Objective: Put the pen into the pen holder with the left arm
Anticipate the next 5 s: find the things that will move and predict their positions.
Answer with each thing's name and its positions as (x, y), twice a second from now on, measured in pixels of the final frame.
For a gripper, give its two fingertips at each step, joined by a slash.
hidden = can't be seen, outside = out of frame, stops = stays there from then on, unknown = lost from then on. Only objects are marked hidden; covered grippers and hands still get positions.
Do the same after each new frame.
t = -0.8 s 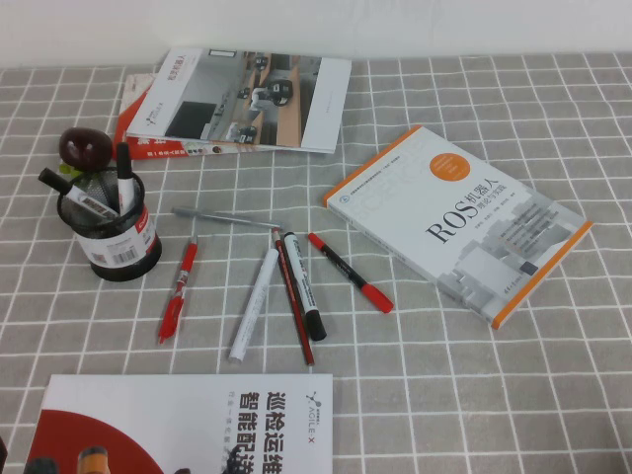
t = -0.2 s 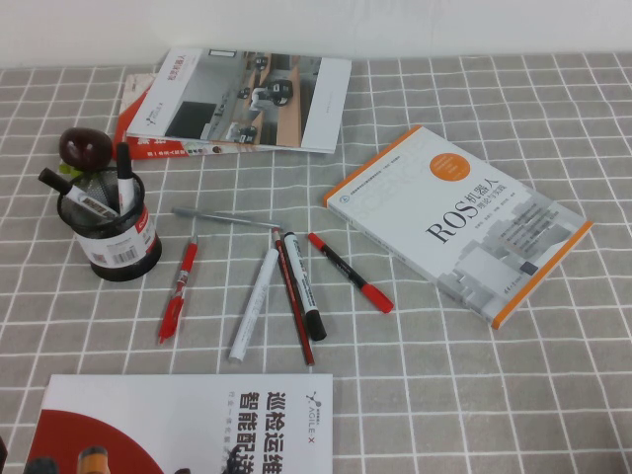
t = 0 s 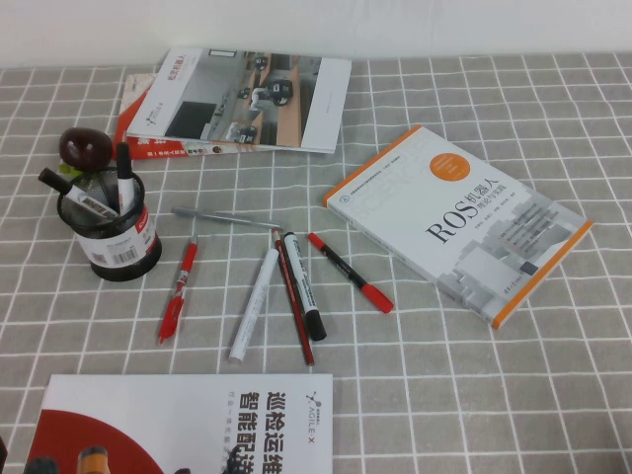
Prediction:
white pen: (254, 304) (254, 304) (254, 304) (254, 304) (254, 304) (254, 304) (254, 304) (254, 304) (255, 303) (255, 258) (226, 146)
red and black pencil: (293, 297) (293, 297) (293, 297) (293, 297) (293, 297) (293, 297) (293, 297) (293, 297) (306, 295) stops
white marker with black cap: (305, 286) (305, 286) (305, 286) (305, 286) (305, 286) (305, 286) (305, 286) (305, 286) (317, 286) stops
black robot gripper: outside outside outside outside outside (207, 274)/(228, 282) (219, 297)/(248, 309) (231, 316)/(265, 331) (236, 313)/(257, 323) (237, 270)/(253, 277) (206, 177)/(228, 184)

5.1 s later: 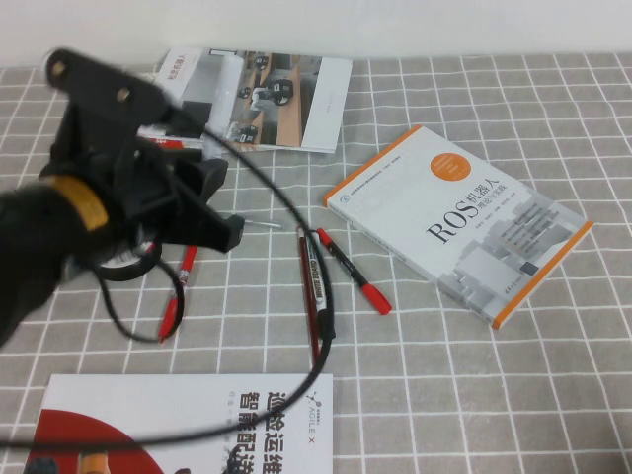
white pen: (218, 120) (126, 112) (69, 124) (74, 148) (99, 185) (120, 207) (126, 207) stops
black robot gripper: (199, 156)/(222, 164) (115, 135)/(139, 139) (63, 140)/(88, 138) (67, 165)/(92, 160) (58, 170)/(94, 166) (17, 150)/(64, 145) outside outside outside outside outside

